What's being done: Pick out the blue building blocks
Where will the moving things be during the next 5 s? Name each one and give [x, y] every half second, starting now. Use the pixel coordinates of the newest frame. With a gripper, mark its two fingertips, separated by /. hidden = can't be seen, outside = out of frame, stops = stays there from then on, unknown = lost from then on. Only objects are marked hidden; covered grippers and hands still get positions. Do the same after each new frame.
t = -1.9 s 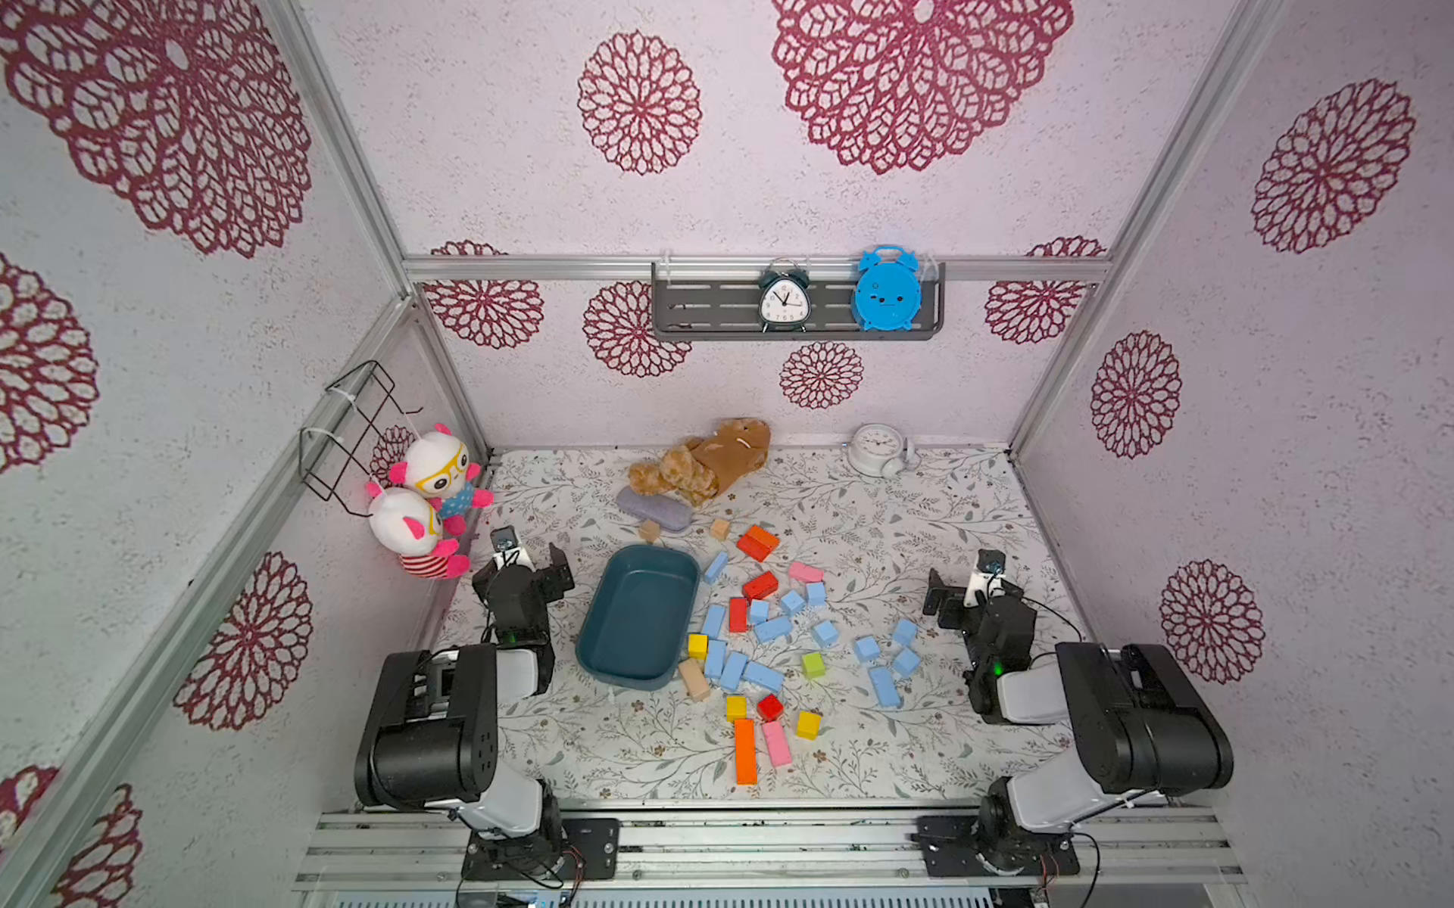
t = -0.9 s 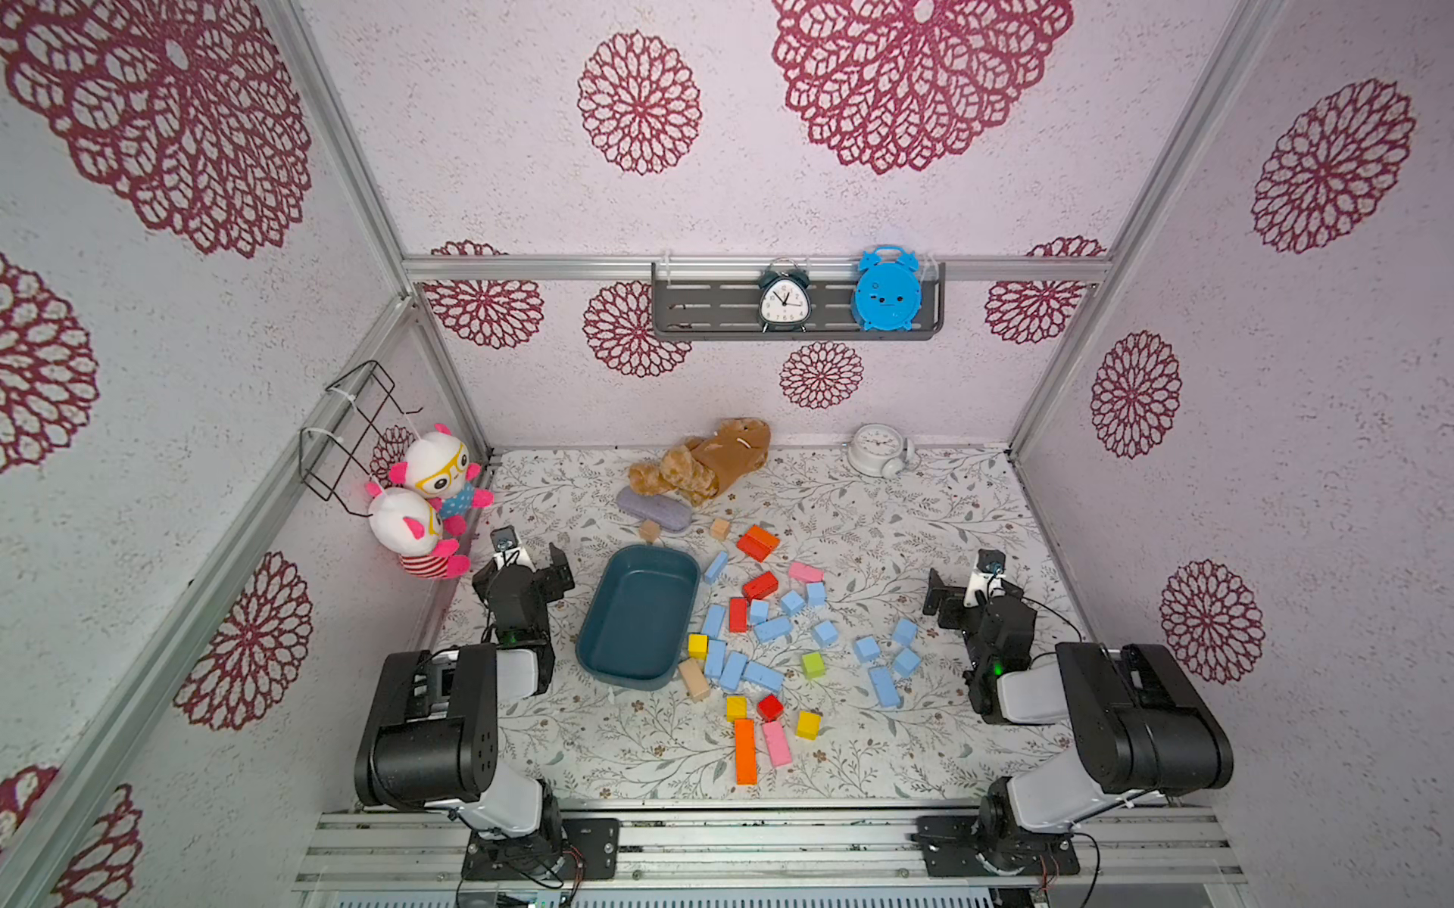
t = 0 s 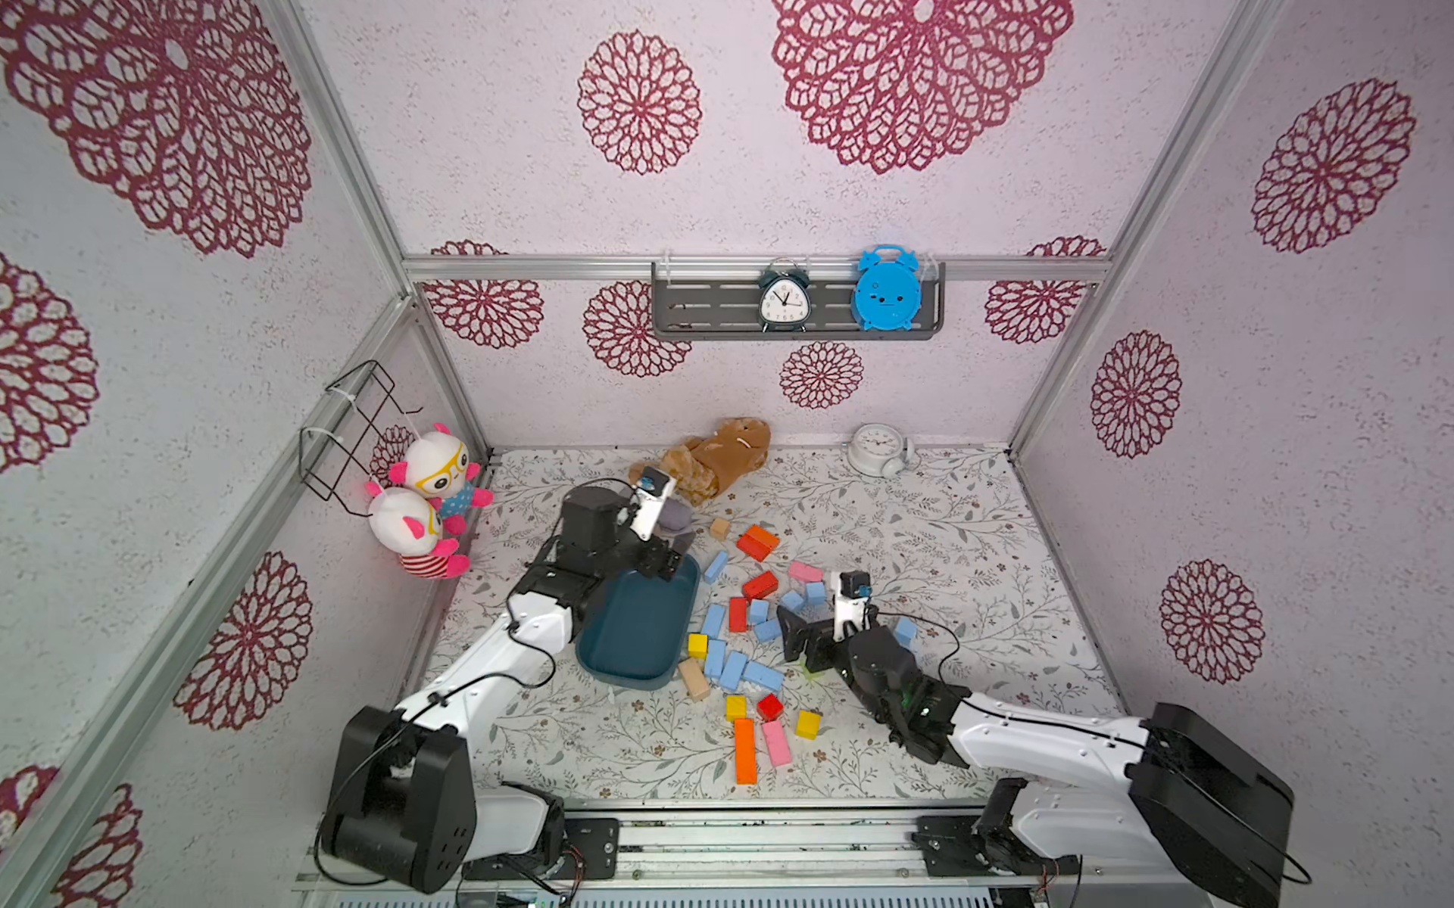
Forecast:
long light blue block: [716, 565] [716, 565] [716, 565] [716, 565] hidden hidden [693, 556] [646, 572] [653, 590] stops
robot's left gripper: [642, 507]/[690, 535] [661, 557]/[701, 591] [648, 544]/[687, 579] [690, 524]/[723, 551] [699, 557]/[723, 574] [718, 570]/[724, 573] [658, 533]/[665, 533] [644, 579]/[649, 576] [647, 603]/[652, 599] stops
robot's right gripper: [780, 608]/[833, 598] [751, 626]/[805, 617] [770, 628]/[819, 623] [765, 643]/[808, 637] [786, 645]/[825, 643] [793, 647]/[826, 645] [777, 642]/[808, 639] stops

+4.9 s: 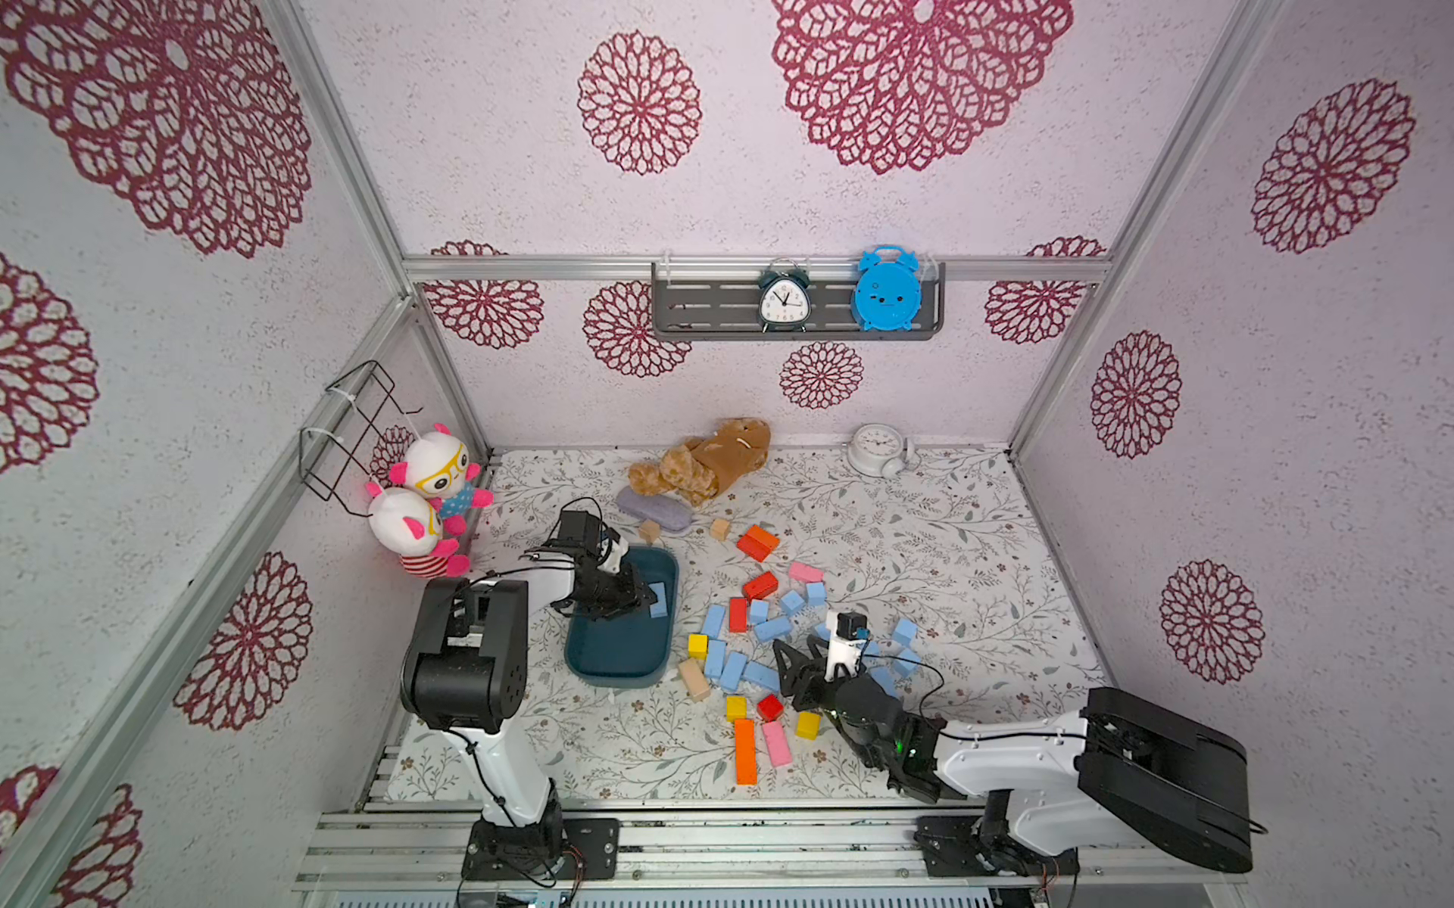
robot's left gripper: [643, 606]/[658, 600] [655, 602]/[668, 597] [637, 569]/[666, 563] [691, 561]/[721, 581] [716, 587]/[733, 620] [700, 590]/[702, 634] [706, 600]/[708, 642] [711, 608]/[711, 638] [718, 603]/[718, 643] [721, 608]/[720, 639] [656, 561]/[664, 595]
robot's right gripper: [775, 644]/[807, 640] [774, 644]/[806, 639] [772, 643]/[805, 638] [781, 645]/[814, 639] [808, 660]/[840, 658] [801, 658]/[833, 656] [789, 655]/[822, 653] [787, 655]/[820, 653] [787, 653]/[819, 650] [787, 653]/[819, 650] [751, 633]/[784, 626]

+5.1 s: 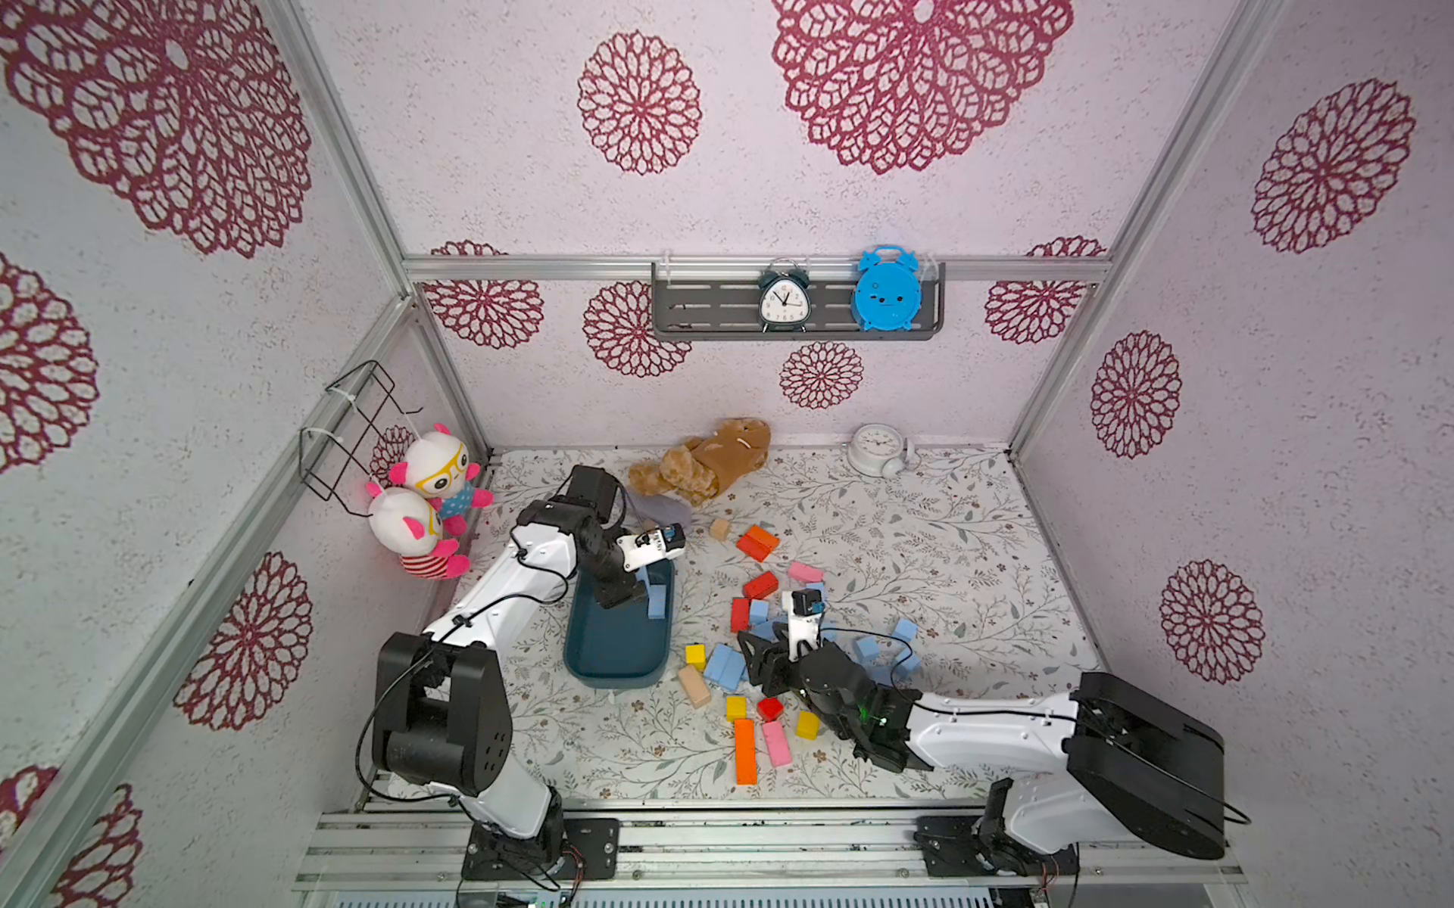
robot's left gripper: [636, 566]/[645, 599] [625, 597]/[634, 627] [627, 587]/[635, 617] [625, 569]/[636, 607] [603, 583]/[611, 607] [614, 589]/[621, 613] [616, 568]/[628, 603] [644, 553]/[681, 578] [660, 566]/[698, 586] [663, 563]/[700, 583] [710, 556]/[729, 601]
robot's right gripper: [740, 634]/[773, 626] [731, 640]/[763, 629] [728, 638]/[760, 628] [727, 639]/[760, 628] [726, 640]/[759, 629] [726, 640]/[759, 629] [730, 636]/[763, 626] [780, 590]/[815, 587] [806, 589]/[834, 586] [808, 589]/[824, 587] [775, 574]/[786, 573]

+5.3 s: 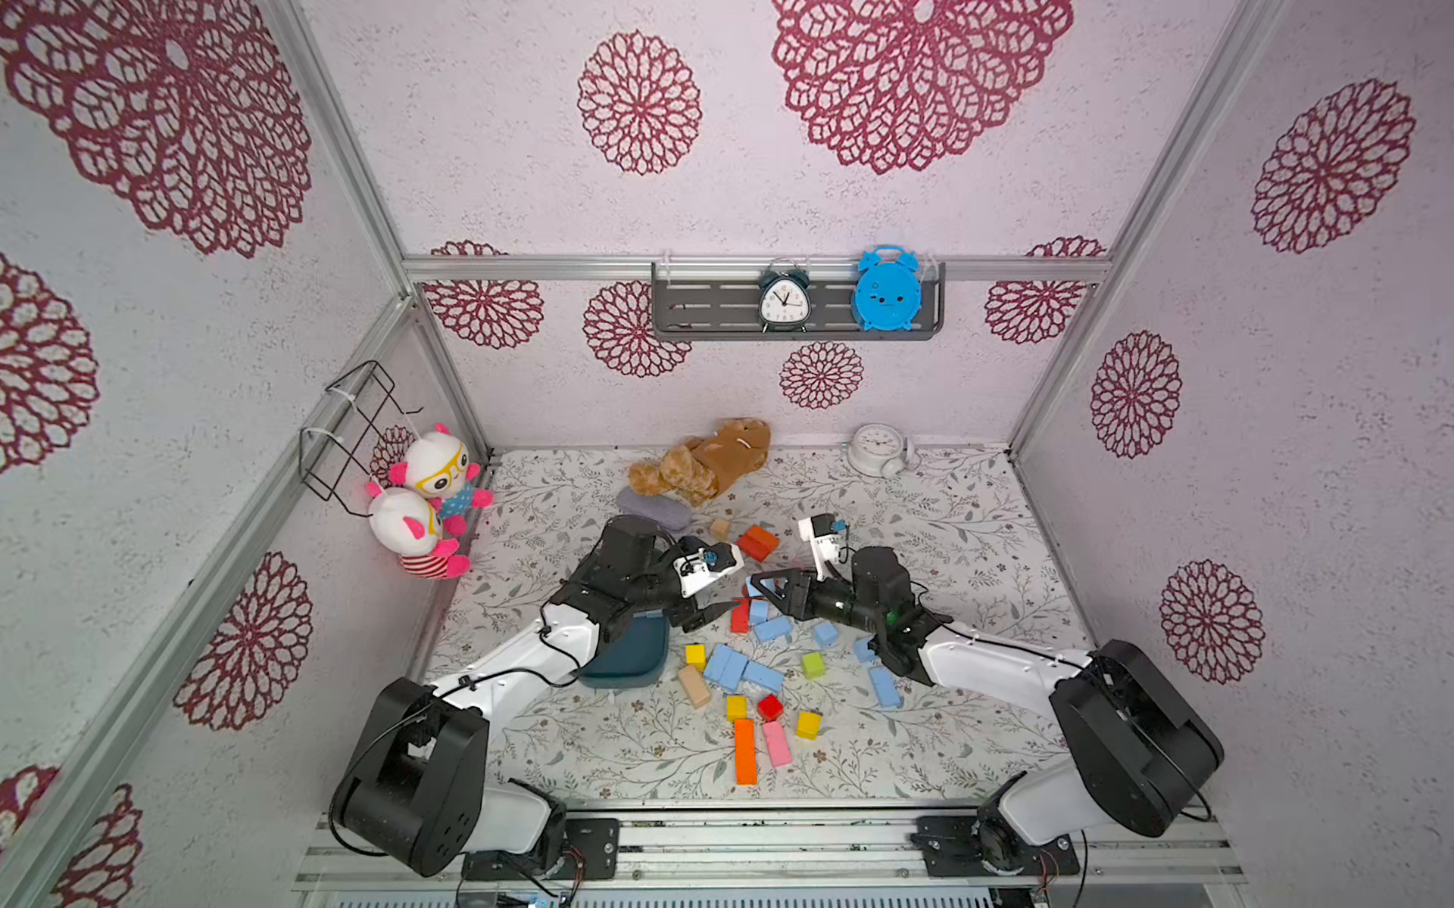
small light blue block: [757, 588] [745, 590] [718, 583] [684, 574] [611, 588] hidden hidden hidden hidden hidden hidden
robot's left gripper: [723, 556]/[738, 604] [741, 566]/[751, 605] [747, 576]/[752, 598] [689, 565]/[694, 583] [610, 586]/[615, 602] [613, 599]/[619, 615] [613, 585]/[622, 608] [608, 575]/[619, 603] [637, 549]/[649, 590] [729, 576]/[730, 615] [743, 589]/[743, 619]
robot's right gripper: [753, 579]/[762, 578] [739, 586]/[748, 585] [736, 584]/[746, 582] [775, 597]/[796, 594] [756, 629]/[779, 624] [746, 622]/[770, 615] [744, 618]/[768, 612] [744, 618]/[768, 612] [748, 606]/[778, 602] [789, 626]/[822, 624] [813, 631]/[844, 631]

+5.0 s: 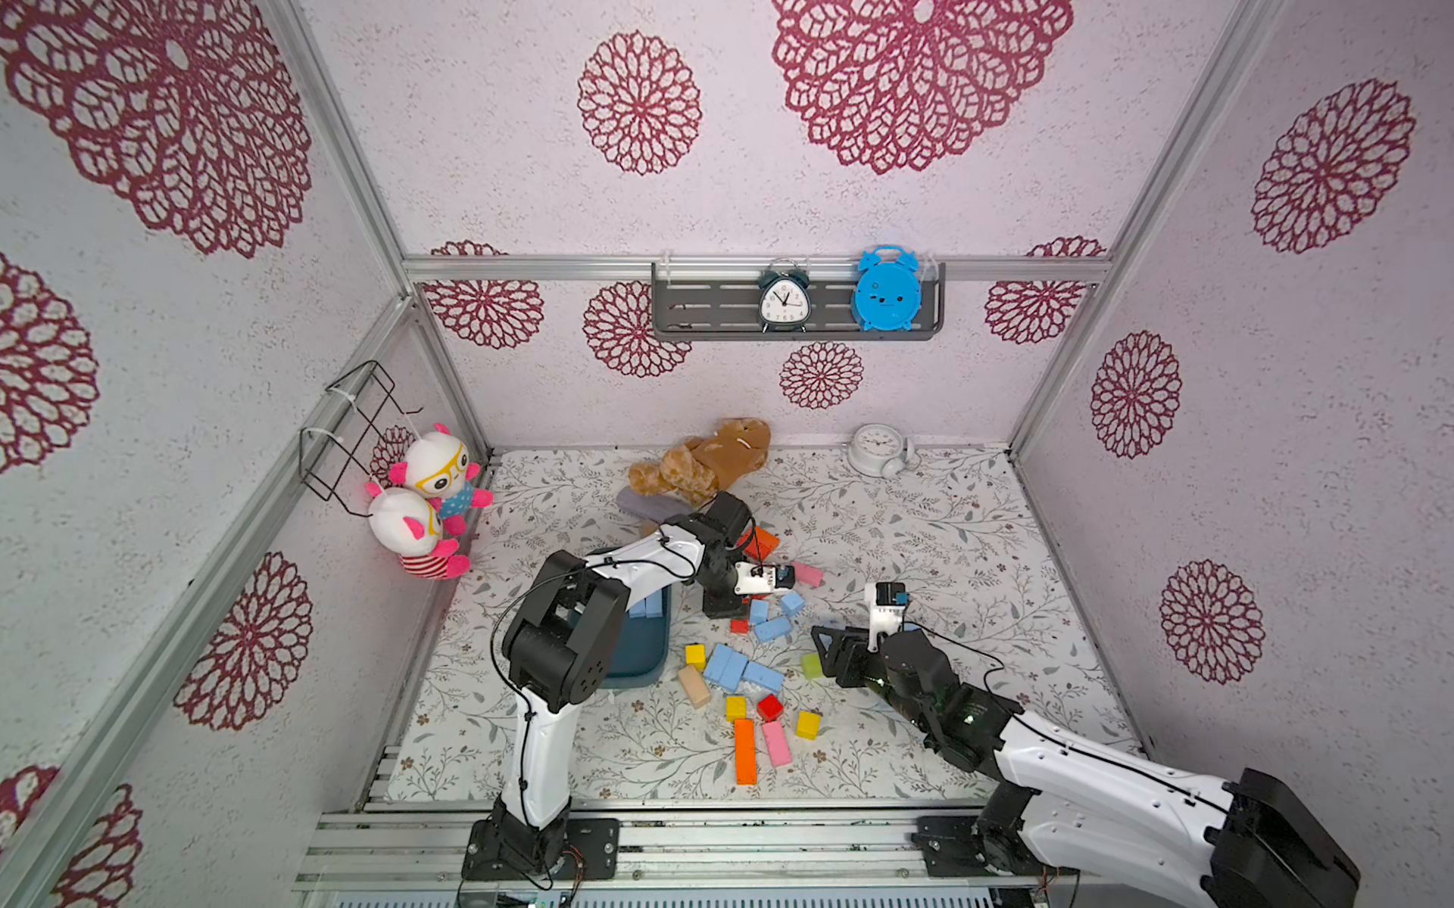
small light blue block: [759, 611] [763, 611] hidden hidden [613, 583] [616, 596] [618, 604] [618, 604] hidden hidden hidden
robot's left gripper: [743, 589]/[743, 619] [758, 593]/[756, 627] [767, 600]/[764, 631] [766, 609]/[765, 625] [666, 562]/[670, 579] [610, 595]/[616, 610] [612, 593]/[622, 617] [606, 578]/[623, 619] [599, 577]/[618, 617] [600, 568]/[620, 610] [670, 552]/[700, 595]
robot's right gripper: [813, 631]/[844, 631] [828, 634]/[859, 636] [827, 637]/[858, 639] [823, 637]/[853, 639] [754, 614]/[782, 611] [725, 609]/[751, 605] [715, 609]/[742, 605] [714, 612]/[740, 607] [712, 615]/[738, 610] [711, 613]/[737, 608] [751, 614]/[785, 610]

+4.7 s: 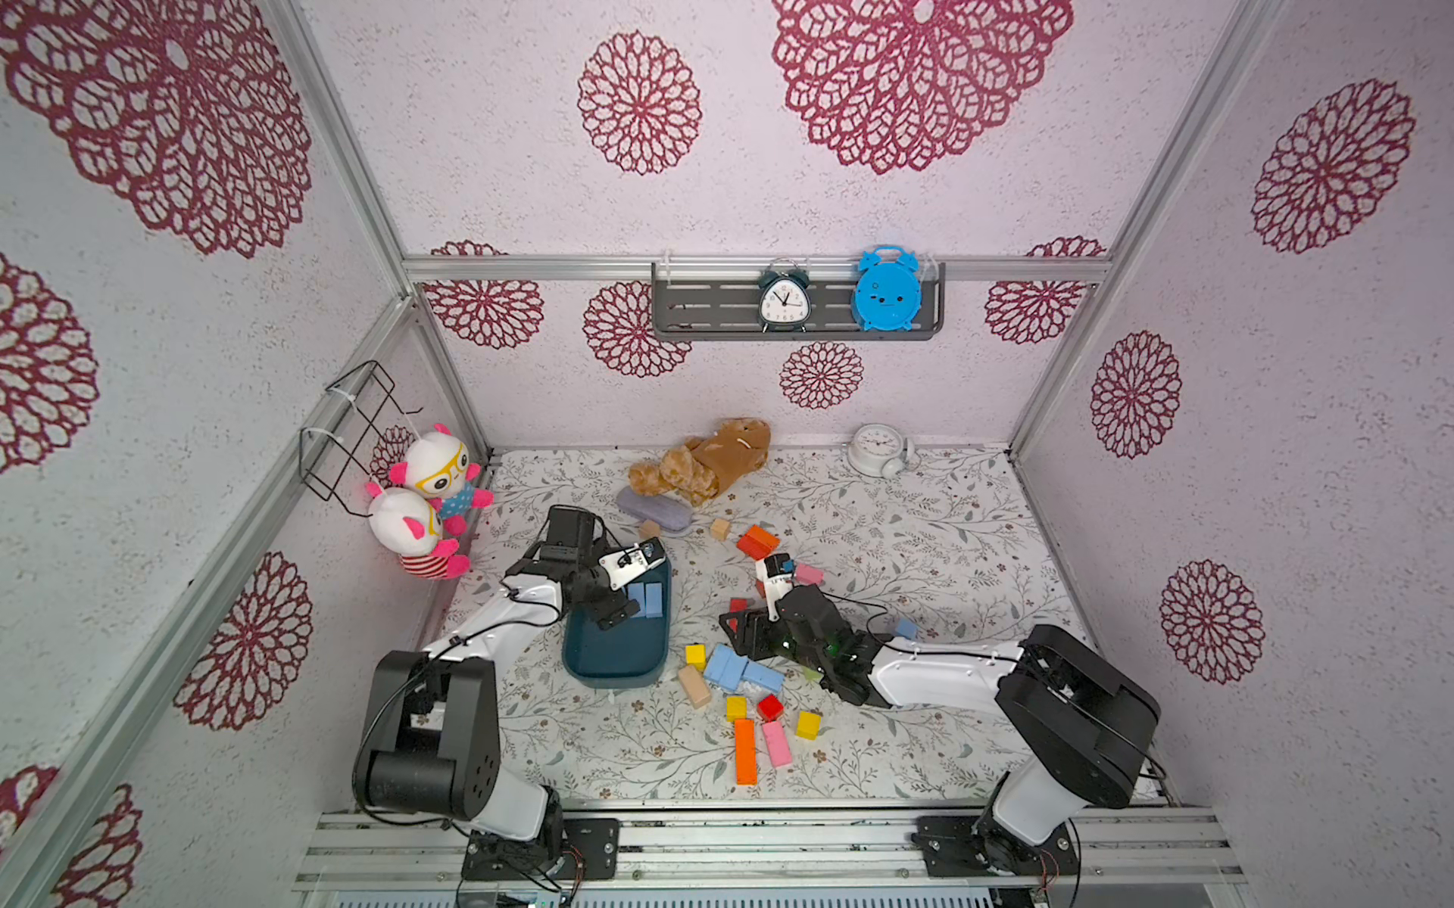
small light blue block: hidden hidden hidden hidden [748, 595] [734, 595] [724, 596] [638, 580] hidden [620, 617] [617, 617]
robot's left gripper: [616, 563]/[637, 606] [676, 561]/[710, 600] [677, 567]/[714, 598] [679, 567]/[715, 599] [696, 566]/[723, 613] [710, 570]/[728, 613] [723, 591]/[729, 609] [633, 567]/[642, 583] [610, 604]/[617, 619] [612, 609]/[622, 633] [606, 596]/[621, 630]
robot's right gripper: [721, 618]/[750, 614] [770, 599]/[804, 596] [778, 599]/[808, 594] [778, 597]/[794, 594] [736, 589]/[748, 589] [717, 587]/[726, 587] [712, 595]/[722, 594] [739, 584]/[761, 584] stops

